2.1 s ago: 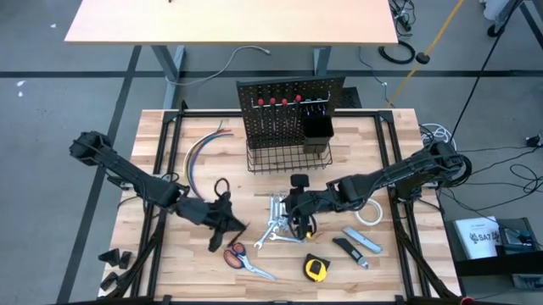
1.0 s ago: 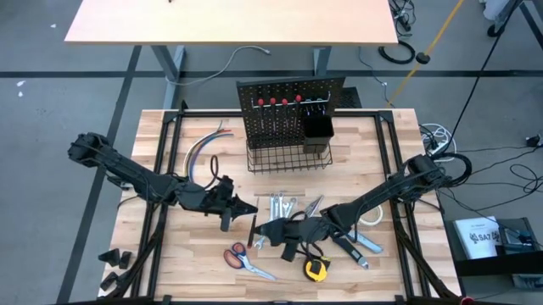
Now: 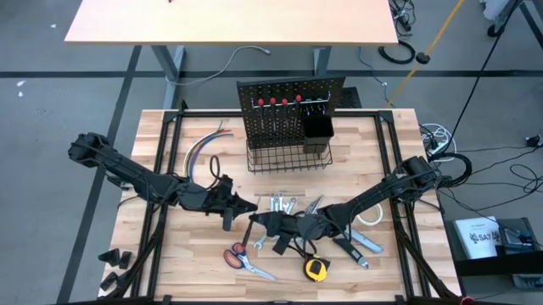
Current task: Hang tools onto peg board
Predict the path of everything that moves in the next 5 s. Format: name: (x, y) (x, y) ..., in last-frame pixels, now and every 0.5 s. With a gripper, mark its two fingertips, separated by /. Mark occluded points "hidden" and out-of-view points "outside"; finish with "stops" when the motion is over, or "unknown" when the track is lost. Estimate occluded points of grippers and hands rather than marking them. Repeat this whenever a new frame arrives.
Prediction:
red and black screwdriver: (252, 222) (260, 205) (282, 166) (301, 138) (307, 119) (313, 101) (309, 101) (307, 105) (308, 111) (309, 115) (310, 115)
robot's left gripper: (258, 206)/(258, 208) (243, 188)/(243, 196) (227, 159)/(229, 168) stops
robot's right gripper: (251, 217)/(250, 217) (258, 206)/(258, 206) (284, 165)/(284, 164) (305, 116)/(305, 115) (307, 101)/(308, 101) (311, 97)/(311, 97) (307, 98)/(307, 97) (306, 99)/(309, 96) (305, 99)/(310, 96) (306, 99)/(311, 95) (304, 103)/(316, 94)

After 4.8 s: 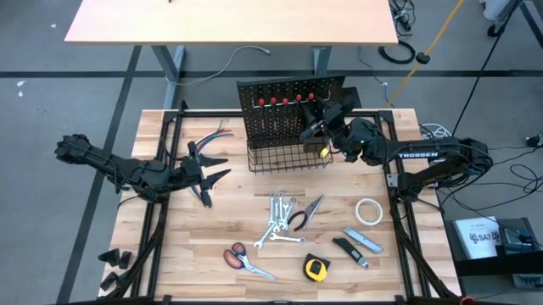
robot's left gripper: (228, 159)/(231, 169) (228, 159)/(231, 169) (231, 168)/(232, 178) (234, 177)/(234, 187) (237, 178)/(237, 189) (237, 178)/(237, 189) (237, 178)/(237, 189) (237, 178)/(237, 189) (237, 179)/(237, 190) (237, 181)/(237, 191) (240, 184)/(240, 194)
robot's right gripper: (302, 103)/(313, 95) (311, 103)/(323, 94) (308, 143)/(315, 130) (307, 159)/(315, 149) (308, 133)/(310, 131) (306, 118)/(306, 118) (306, 110)/(306, 110) (304, 113)/(304, 113) (307, 143)/(307, 143) (299, 198)/(299, 198) (306, 218)/(306, 218)

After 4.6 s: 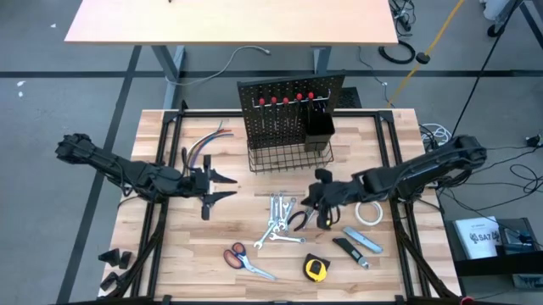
robot's left gripper: (237, 181)/(237, 192) (241, 185)/(241, 195) (247, 194)/(246, 204) (265, 209)/(264, 219) (265, 221)/(264, 229) (271, 226)/(269, 234) (269, 229)/(268, 237) (274, 226)/(274, 234) (272, 227)/(274, 234) (270, 214)/(271, 222) (271, 218)/(272, 226)
robot's right gripper: (301, 204)/(301, 204) (307, 219)/(307, 219) (310, 226)/(308, 222) (309, 223)/(306, 217) (297, 223)/(296, 216) (296, 221)/(296, 215) (295, 220)/(295, 213) stops

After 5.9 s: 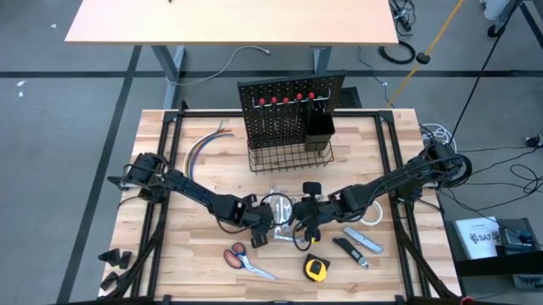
robot's left gripper: (263, 218)/(265, 225) (268, 221)/(268, 222) (274, 221)/(274, 221) (266, 218)/(266, 221) (261, 215)/(261, 224) (259, 223)/(259, 224) (263, 223)/(263, 224) (264, 224)/(264, 224) (257, 221)/(257, 221) (257, 218)/(257, 219) (269, 222)/(269, 222)
robot's right gripper: (294, 216)/(294, 210) (295, 216)/(295, 210) (295, 216)/(295, 210) (292, 217)/(292, 211) (292, 217)/(292, 211) (292, 217)/(292, 211) (291, 218)/(292, 212) (286, 230)/(285, 225) (285, 222)/(285, 222) (285, 217)/(285, 217) (305, 204)/(305, 204)

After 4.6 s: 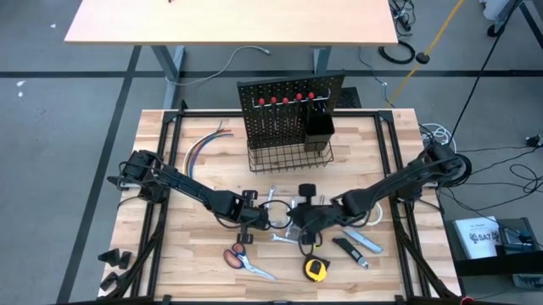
robot's left gripper: (257, 218)/(257, 218) (276, 225)/(276, 225) (282, 225)/(282, 225) (282, 222)/(282, 222) (278, 214)/(278, 214) (277, 211)/(277, 211) (276, 210)/(276, 210) (276, 206)/(276, 206) (275, 205)/(275, 205) stops
robot's right gripper: (288, 213)/(288, 213) (305, 203)/(305, 203) (301, 209)/(301, 209) (296, 227)/(296, 227) (288, 230)/(288, 230) (273, 219)/(273, 219) (271, 212)/(271, 212) stops

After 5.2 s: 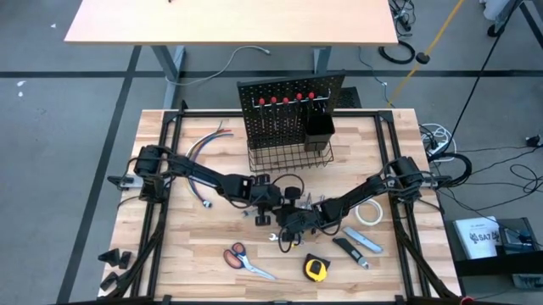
robot's left gripper: (273, 201)/(273, 204) (275, 196)/(275, 202) (268, 189)/(268, 197) (254, 190)/(254, 199) (252, 188)/(251, 198) (253, 189)/(252, 199) (255, 191)/(254, 201) (253, 191)/(252, 201) (237, 184)/(236, 194) stops
robot's right gripper: (271, 210)/(271, 210) (271, 210)/(271, 210) (271, 211)/(271, 211) (264, 219)/(265, 210) (267, 214)/(267, 201) (267, 213)/(267, 200) (266, 213)/(267, 200) (257, 213)/(258, 200) (251, 213)/(252, 200) (259, 211)/(260, 202) (261, 207)/(261, 206)

